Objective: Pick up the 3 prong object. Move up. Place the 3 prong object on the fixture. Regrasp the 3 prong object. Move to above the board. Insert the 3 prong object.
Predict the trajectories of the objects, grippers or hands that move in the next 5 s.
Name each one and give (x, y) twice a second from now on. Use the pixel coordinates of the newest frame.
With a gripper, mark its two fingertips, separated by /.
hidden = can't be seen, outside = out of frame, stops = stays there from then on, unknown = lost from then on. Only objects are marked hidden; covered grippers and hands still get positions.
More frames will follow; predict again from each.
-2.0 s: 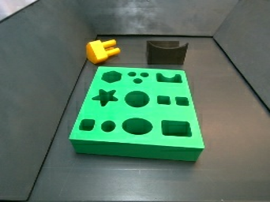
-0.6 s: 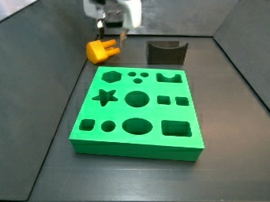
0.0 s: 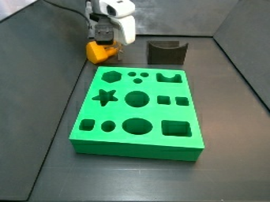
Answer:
orange three-prong object: (102, 51) (101, 51) (100, 51) (99, 49) (97, 39) (95, 25) (91, 8) (96, 2) (110, 7) (126, 10) (140, 9)
gripper: (120, 58)/(105, 51) (116, 57)/(109, 53) (116, 58)/(109, 54) (115, 55)/(108, 52) (114, 44)/(107, 40) (114, 31)/(107, 28) (112, 11)/(104, 9) (115, 5)/(105, 3) (126, 8)/(115, 7) (137, 10)/(125, 8) (149, 7)/(137, 6)

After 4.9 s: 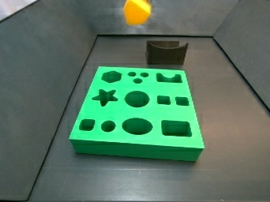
orange three-prong object: (138, 11) (151, 2) (160, 0) (169, 0) (170, 10) (169, 28) (168, 36) (169, 38) stops
gripper: (147, 9)/(134, 8) (157, 3)/(144, 3) (166, 2)/(153, 2) (175, 3)/(162, 2) (173, 21)/(161, 21) (171, 41)/(160, 41) (171, 52)/(160, 52) (179, 47)/(156, 47) (183, 29)/(157, 29) (188, 15)/(160, 13) (194, 2)/outside

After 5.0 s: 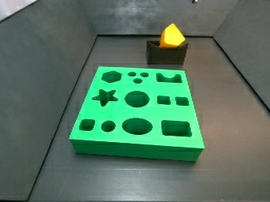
gripper: (194, 2)/outside (193, 2)/outside (191, 0)/outside outside outside outside (181, 20)/(154, 19) (179, 36)/(154, 36) (178, 45)/(154, 45) (172, 45)/(161, 45) (173, 24)/(161, 25)

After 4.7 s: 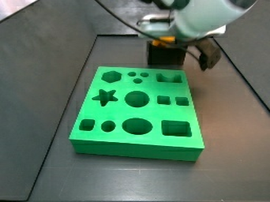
orange three-prong object: (167, 35) hidden hidden hidden hidden hidden hidden hidden hidden (137, 3) (144, 16)
gripper: (171, 38)/(160, 38) (174, 14)/(163, 15) outside outside outside outside outside outside outside outside (159, 15)/(139, 11)

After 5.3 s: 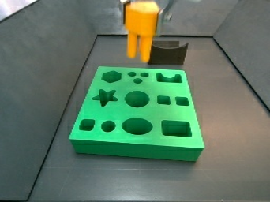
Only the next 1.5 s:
orange three-prong object: (141, 29) (135, 50) (139, 55) (136, 55)
green board with shaped holes: (137, 111) (137, 111) (137, 111) (135, 105)
gripper: (151, 32)/(135, 28) (141, 55)/(130, 48) (141, 59)/(135, 51) (136, 63)/(131, 55)

